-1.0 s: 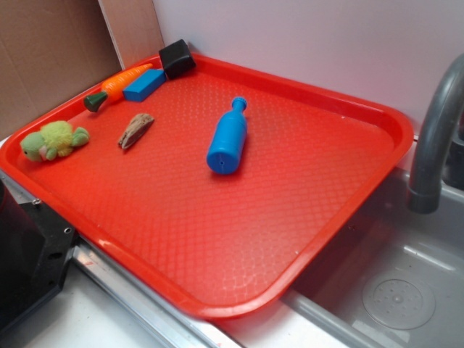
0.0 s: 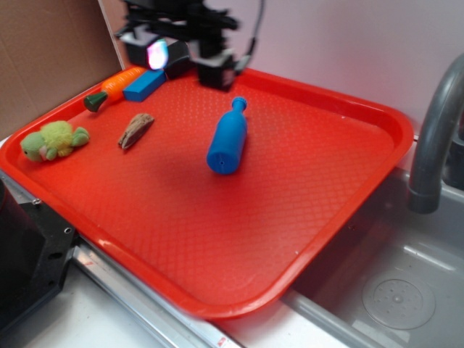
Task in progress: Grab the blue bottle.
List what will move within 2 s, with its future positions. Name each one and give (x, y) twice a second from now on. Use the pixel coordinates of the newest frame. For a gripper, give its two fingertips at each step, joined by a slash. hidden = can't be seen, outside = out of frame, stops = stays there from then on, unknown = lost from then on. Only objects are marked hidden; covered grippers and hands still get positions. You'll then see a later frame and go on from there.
blue plastic bottle: (228, 138) (228, 138) (225, 136) (233, 132) (173, 67)
robot's right gripper: (162, 69)/(214, 83) (178, 72)/(234, 86) (205, 140)/(258, 148) (221, 145)/(269, 153) (159, 89)/(195, 97)

